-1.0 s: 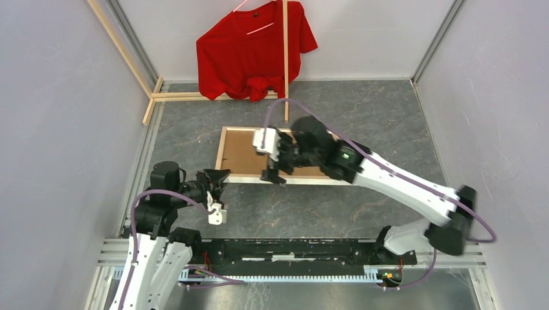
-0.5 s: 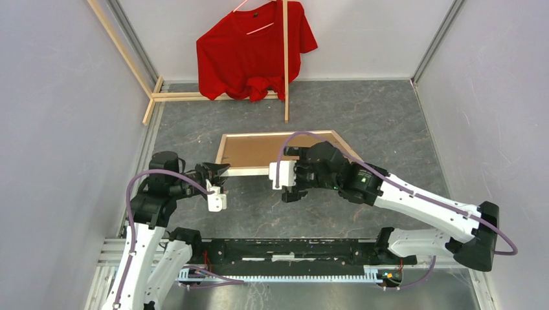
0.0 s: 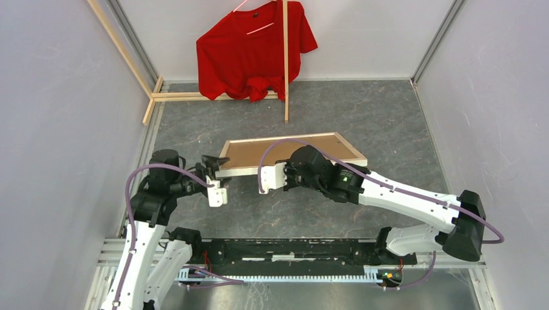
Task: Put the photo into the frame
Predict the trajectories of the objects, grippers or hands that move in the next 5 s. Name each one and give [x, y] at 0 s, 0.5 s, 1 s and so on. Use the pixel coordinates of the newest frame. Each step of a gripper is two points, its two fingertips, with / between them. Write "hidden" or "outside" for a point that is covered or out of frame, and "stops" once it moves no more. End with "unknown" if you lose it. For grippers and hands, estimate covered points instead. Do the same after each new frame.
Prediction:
white picture frame with photo: [289, 152] [274, 146] [284, 125] [301, 126] [311, 161] [311, 182] [303, 183] [297, 179] stops
robot's left gripper: [230, 159]/[231, 176] [208, 107]/[229, 133] [201, 95]/[226, 110] [204, 110]/[228, 122] [208, 118]/[231, 130] [209, 120]/[231, 132] [210, 123]/[232, 134] [211, 126]/[233, 136] [210, 126]/[231, 135] [199, 149]/[218, 151] [199, 150]/[219, 152]
robot's right gripper: [287, 166]/[287, 160] [268, 143]/[270, 137] [278, 111]/[281, 106] [304, 93]/[307, 90] [332, 139]/[335, 140] [344, 157]/[346, 159] [343, 177]/[345, 180] [330, 161]/[339, 174] [341, 149]/[361, 157] [376, 157]/[400, 163] [383, 157]/[408, 164]

